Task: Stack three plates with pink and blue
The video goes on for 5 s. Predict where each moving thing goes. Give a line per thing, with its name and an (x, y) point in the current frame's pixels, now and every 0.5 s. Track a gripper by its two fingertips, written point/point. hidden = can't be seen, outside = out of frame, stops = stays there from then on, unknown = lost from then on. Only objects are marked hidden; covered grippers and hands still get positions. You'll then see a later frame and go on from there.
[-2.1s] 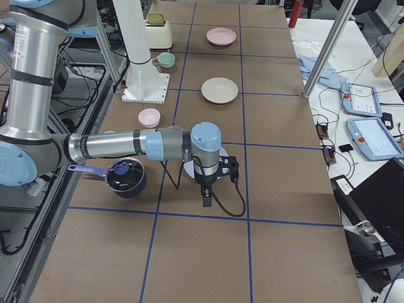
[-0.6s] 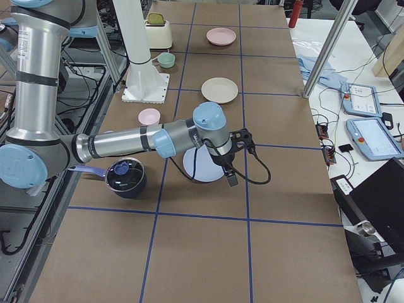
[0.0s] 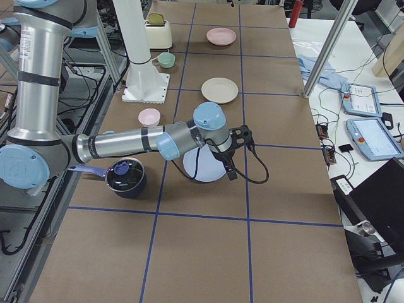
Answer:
pink plate: (221, 36) (221, 36) (221, 36) (221, 36) (220, 37) (219, 38) (220, 42) (222, 49) (223, 57) (223, 71) (223, 84)
robot's left gripper: (238, 3)/(232, 9) (229, 16)/(224, 20) (225, 24)/(222, 27) (223, 29)/(221, 32) (222, 31)/(221, 33) (223, 32)/(223, 33) (226, 31)/(226, 31) (230, 29)/(230, 29) (225, 53)/(225, 53) (226, 71)/(226, 71) (223, 75)/(223, 75)

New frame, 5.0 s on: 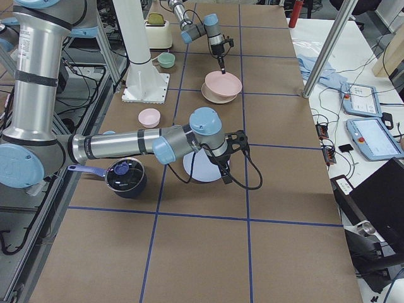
blue plate: (206, 162) (206, 162) (206, 162) (206, 162) (206, 162) (206, 162) (206, 162) (207, 157) (208, 145) (209, 133) (225, 99)
robot's left gripper: (223, 74)/(223, 75) (221, 76)/(221, 77) (220, 77)/(220, 78) (220, 68)/(219, 72) (226, 39)/(221, 45) (237, 13)/(230, 19) (239, 6)/(231, 13) stops
robot's right gripper: (223, 160)/(229, 180) (223, 160)/(229, 180) (223, 160)/(229, 180) (223, 160)/(228, 180) (220, 152)/(223, 171) (209, 156)/(210, 174) (204, 167)/(203, 183) (201, 175)/(201, 185) (202, 177)/(202, 178) (208, 151)/(208, 152) (224, 114)/(224, 115)

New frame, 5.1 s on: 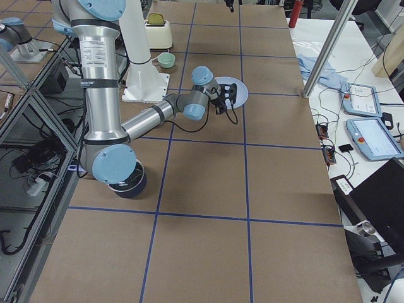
blue plate: (228, 93) (225, 91) (223, 89) stops
robot's left gripper: (239, 7)/(231, 14) (239, 7)/(232, 14) (239, 7)/(231, 14) (239, 8)/(232, 14) (239, 8)/(232, 14) (239, 7)/(232, 14) (238, 6)/(231, 13) outside/(236, 2) outside outside outside
robot's right gripper: (225, 109)/(225, 110) (223, 94)/(223, 95) (220, 97)/(220, 98) (218, 98)/(218, 99) (218, 96)/(218, 99) (226, 90)/(224, 101) (243, 97)/(245, 109) (253, 124)/(260, 138) (233, 165)/(240, 184) (214, 186)/(217, 207) (217, 186)/(221, 208)

